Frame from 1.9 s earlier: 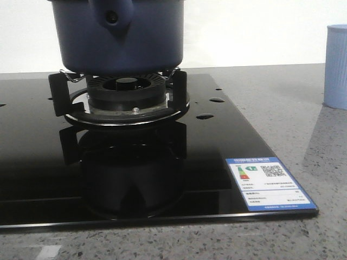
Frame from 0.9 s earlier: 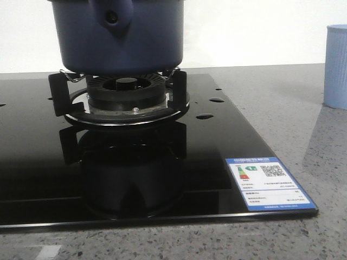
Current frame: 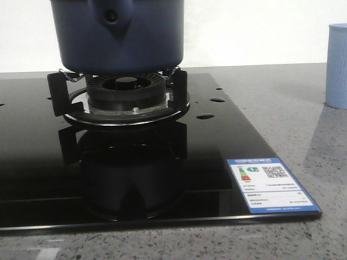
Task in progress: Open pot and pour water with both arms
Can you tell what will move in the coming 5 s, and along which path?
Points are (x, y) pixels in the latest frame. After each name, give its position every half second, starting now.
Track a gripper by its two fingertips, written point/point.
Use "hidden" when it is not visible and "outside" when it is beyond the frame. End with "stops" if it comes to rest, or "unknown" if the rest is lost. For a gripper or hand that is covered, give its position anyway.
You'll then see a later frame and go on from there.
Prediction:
right gripper: outside outside outside outside outside outside outside outside outside (336, 71)/(346, 64) (317, 75)/(345, 68)

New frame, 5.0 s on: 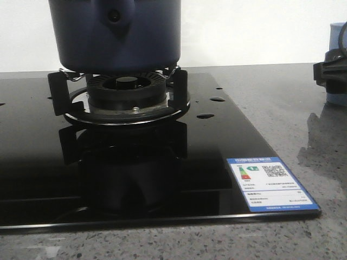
light blue ribbed cup: (339, 64) (338, 45) (335, 16) hidden hidden hidden hidden hidden hidden hidden hidden
right gripper: (317, 75)/(345, 68) (314, 54)/(345, 48) (312, 25)/(344, 19) outside outside outside outside outside outside outside outside

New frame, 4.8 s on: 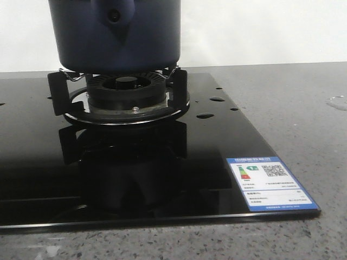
light blue ribbed cup: hidden hidden hidden (338, 31) (332, 62) (332, 63) stops
right gripper: outside outside outside (320, 36)/(345, 31) (308, 77)/(343, 69) (313, 77)/(344, 70) (328, 77)/(346, 70) outside outside outside outside

